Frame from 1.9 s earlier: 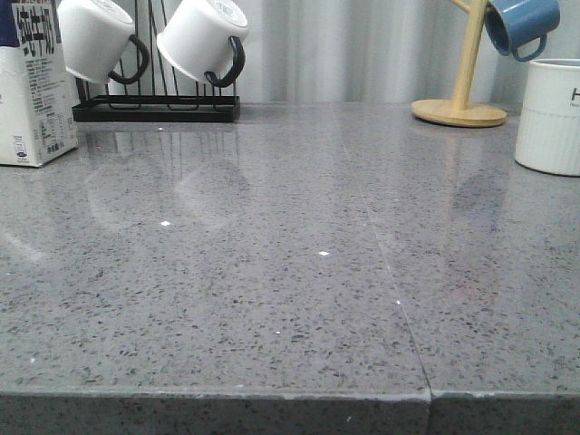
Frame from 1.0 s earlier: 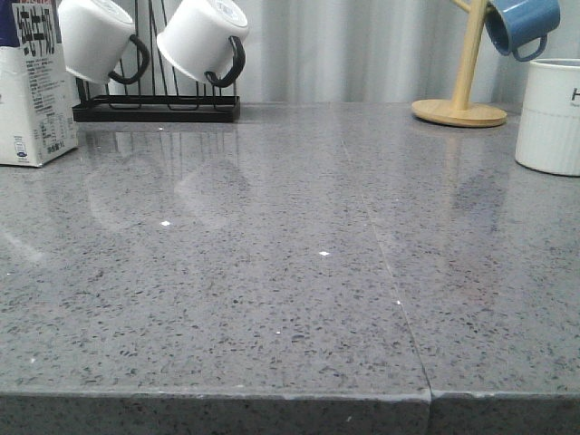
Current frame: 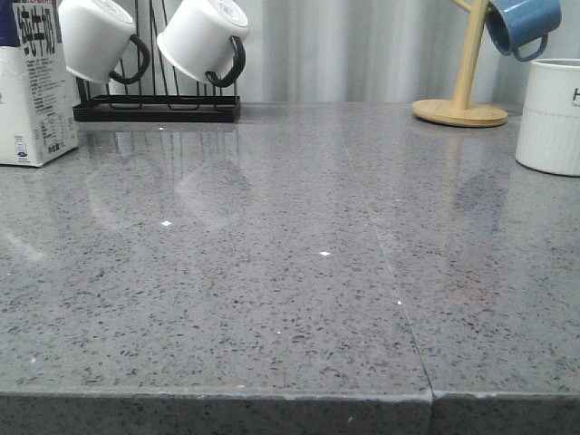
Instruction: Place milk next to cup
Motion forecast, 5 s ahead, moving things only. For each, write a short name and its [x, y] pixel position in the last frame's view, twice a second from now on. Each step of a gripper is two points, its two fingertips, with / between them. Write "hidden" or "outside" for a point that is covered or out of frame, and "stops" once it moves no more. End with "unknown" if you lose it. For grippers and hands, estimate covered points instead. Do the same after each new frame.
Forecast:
white HOME mug: [565, 117] [565, 117] [565, 117] [565, 117] [574, 115] [493, 69] [372, 80] [317, 115] [317, 127] stops
robot's right gripper: outside outside outside outside outside outside [389, 62]/[393, 62] [354, 115]/[358, 115] [348, 114]/[361, 113] [373, 108]/[390, 107] [503, 56]/[503, 56]

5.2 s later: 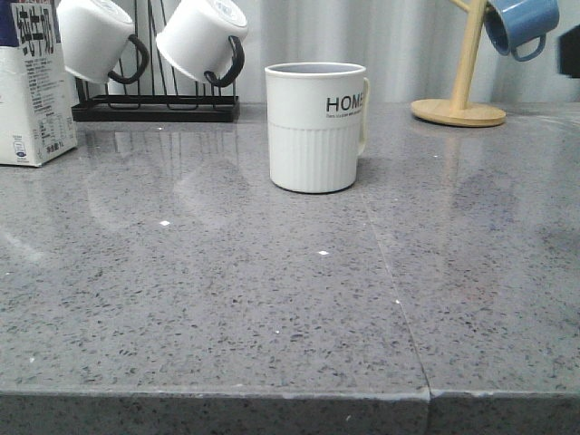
blue and white milk carton: [22, 74] [22, 74] [22, 74] [22, 74] [22, 74] [22, 74] [18, 73] [28, 66] [119, 49] [207, 70] [219, 77]
robot's left gripper: outside outside outside outside outside outside outside outside outside [175, 10]/[213, 8] [176, 28]/[234, 26]

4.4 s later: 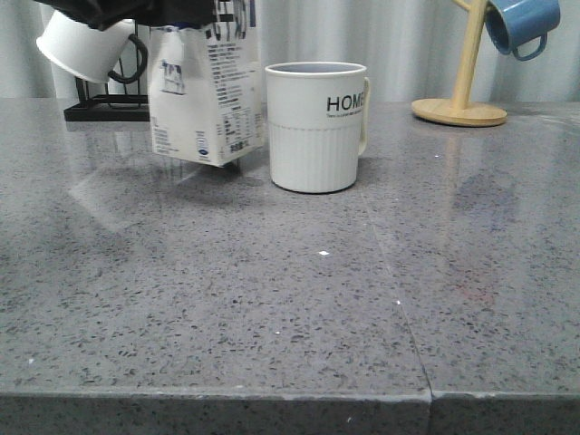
blue and white milk carton: [205, 68] [216, 76] [228, 84] stops
robot's left gripper: [160, 8]/[198, 6] [182, 28]/[228, 27] [152, 16]/[219, 11] outside outside outside outside outside outside stops

